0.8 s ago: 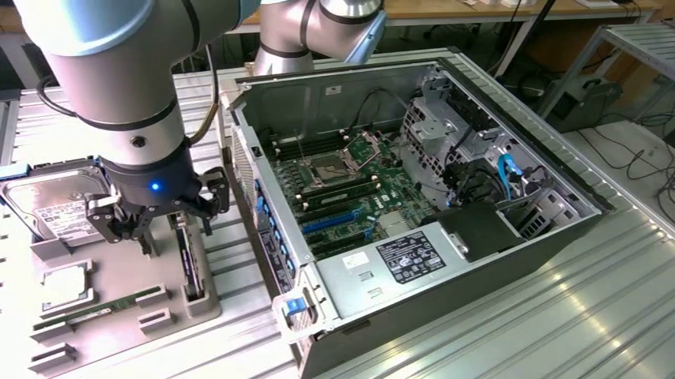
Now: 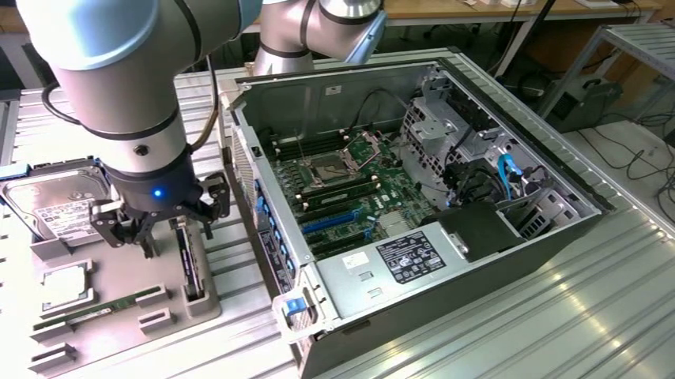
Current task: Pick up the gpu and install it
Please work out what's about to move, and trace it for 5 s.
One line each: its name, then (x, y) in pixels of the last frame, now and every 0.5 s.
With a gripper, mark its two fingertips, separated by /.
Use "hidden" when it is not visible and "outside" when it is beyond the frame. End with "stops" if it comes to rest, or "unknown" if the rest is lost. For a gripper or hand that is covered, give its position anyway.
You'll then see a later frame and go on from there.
gripper: (206, 235)/(152, 251) (207, 237)/(153, 253) (208, 240)/(155, 256) (208, 240)/(155, 256) (208, 242)/(155, 258) (209, 244)/(156, 261) (206, 247)/(161, 262) (202, 250)/(167, 261) (201, 251)/(171, 260) (202, 251)/(172, 260) (196, 254)/(179, 260)

